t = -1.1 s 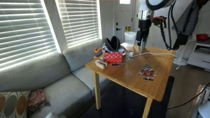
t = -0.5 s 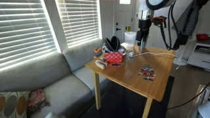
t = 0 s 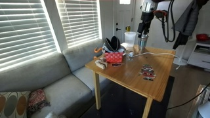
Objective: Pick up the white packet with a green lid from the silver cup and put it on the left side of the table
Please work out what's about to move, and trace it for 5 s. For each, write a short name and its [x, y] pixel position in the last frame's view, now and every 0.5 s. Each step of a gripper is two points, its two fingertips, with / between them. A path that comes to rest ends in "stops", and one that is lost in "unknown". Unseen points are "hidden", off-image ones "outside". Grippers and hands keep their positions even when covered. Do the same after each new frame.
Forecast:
white packet with green lid: hidden hidden hidden hidden hidden hidden hidden [143, 38] [144, 30] [146, 27] [147, 35]
gripper: [145, 35]/[140, 38] [150, 26]/[144, 27] [149, 28]/[143, 27] [147, 30]/[139, 29] [148, 32]/[140, 31] [146, 35]/[141, 34] [145, 35]/[143, 35] [146, 32]/[144, 32] [147, 24]/[145, 24] [149, 19]/[147, 19] [149, 29]/[147, 30]

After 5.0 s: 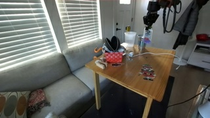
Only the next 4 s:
white packet with green lid: [147, 35] [149, 42] [150, 48] [145, 53] [137, 61] [132, 63] [128, 61] [127, 65] [127, 66]
gripper: [149, 29]/[147, 30] [149, 40]/[148, 41] [150, 41]/[150, 42] [145, 48]/[146, 49] [137, 54]/[139, 54] [132, 56]/[133, 57] [129, 54]/[130, 55] [130, 50]/[131, 51] [138, 46]/[138, 50]

